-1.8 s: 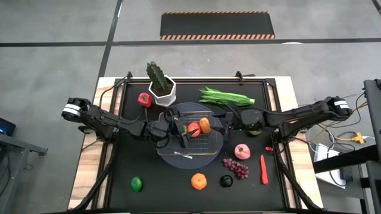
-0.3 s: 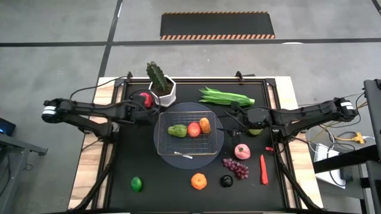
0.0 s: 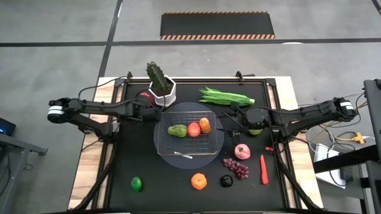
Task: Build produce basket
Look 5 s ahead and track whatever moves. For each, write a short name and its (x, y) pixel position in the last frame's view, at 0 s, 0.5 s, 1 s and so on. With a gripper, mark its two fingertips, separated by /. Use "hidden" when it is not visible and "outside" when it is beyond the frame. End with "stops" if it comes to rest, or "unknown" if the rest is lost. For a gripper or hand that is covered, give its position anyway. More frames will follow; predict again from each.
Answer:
left gripper: (160, 118)/(157, 107) (156, 111)/(152, 100) (151, 106)/(146, 96) (151, 107)/(145, 96) (153, 105)/(145, 92) (154, 103)/(143, 89) (154, 103)/(143, 88) (154, 102)/(142, 87) (153, 101)/(142, 88) (150, 98)/(143, 92) (151, 98)/(144, 93)

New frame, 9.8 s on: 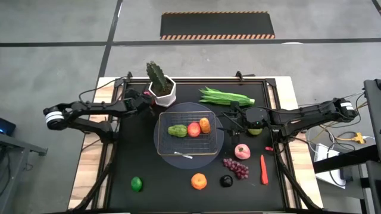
red bell pepper: (148, 99) hidden hidden (149, 100) (154, 108) (159, 112) stops
left gripper: (152, 105)/(145, 92) (152, 103)/(144, 92) (152, 102)/(144, 92) (153, 103)/(146, 94) (156, 108)/(152, 102) (158, 114)/(158, 105) (159, 118)/(162, 106) (161, 117)/(163, 105) (163, 115)/(164, 104) stops

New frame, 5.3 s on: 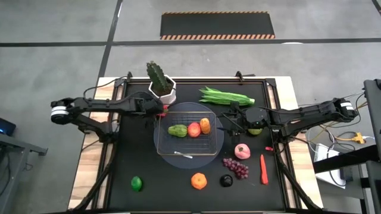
red bell pepper: (161, 111) hidden hidden hidden (158, 104) (177, 115) (195, 130) (195, 130) (195, 131) (194, 130) (199, 131)
left gripper: (164, 114)/(163, 105) (164, 115)/(163, 105) (163, 114)/(163, 103) (160, 109)/(160, 100) (160, 107)/(161, 100) (175, 121)/(175, 109) (193, 136)/(193, 124) (193, 136)/(194, 124) (193, 137)/(194, 125) (192, 138)/(192, 121) (182, 132)/(180, 116)
right gripper: (216, 128)/(216, 116) (216, 128)/(216, 116) (216, 128)/(216, 116) (216, 128)/(216, 116) (216, 127)/(216, 115) (214, 125)/(215, 113) (208, 132)/(207, 115) (199, 139)/(195, 122) (198, 139)/(195, 124) (198, 136)/(196, 123) (202, 138)/(200, 125)

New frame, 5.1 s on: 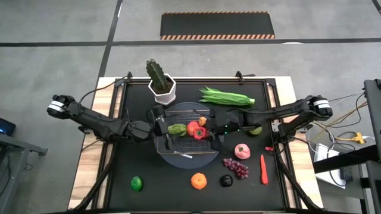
pink peach: (242, 152) (242, 152) (242, 152) (242, 152) (242, 152) (242, 152) (242, 152) (240, 143) (238, 129) (216, 120) (201, 126)
right gripper: (202, 139)/(201, 127) (204, 143)/(202, 132) (210, 139)/(208, 124) (218, 137)/(217, 122) (232, 146)/(230, 132) (242, 156)/(236, 143) (245, 158)/(238, 147) (243, 149)/(239, 139) (239, 136)/(239, 124) (218, 129)/(222, 117) (204, 134)/(208, 122)

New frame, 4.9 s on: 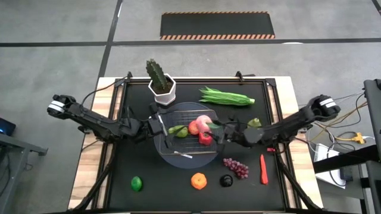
pink peach: (204, 124) (190, 134) (190, 139) (192, 141) stops
green leafy vegetable: (227, 97) (227, 97) (227, 97) (227, 97) (227, 97) (227, 97) (227, 97) (227, 97) (226, 96) (222, 97) (217, 97)
left gripper: (185, 126)/(177, 109) (185, 126)/(177, 109) (185, 126)/(178, 109) (184, 128)/(178, 111) (183, 130)/(179, 113) (183, 131)/(179, 114) (183, 131)/(179, 114) (183, 131)/(179, 114) (183, 131)/(179, 114) (186, 131)/(182, 113) (188, 131)/(184, 113)
right gripper: (206, 133)/(211, 121) (194, 141)/(195, 129) (193, 145)/(194, 133) (197, 142)/(198, 128) (209, 127)/(210, 111) (225, 108)/(224, 94) (227, 106)/(227, 92) (228, 104)/(228, 91) (227, 102)/(229, 93) (223, 104)/(225, 97) (218, 107)/(221, 101)

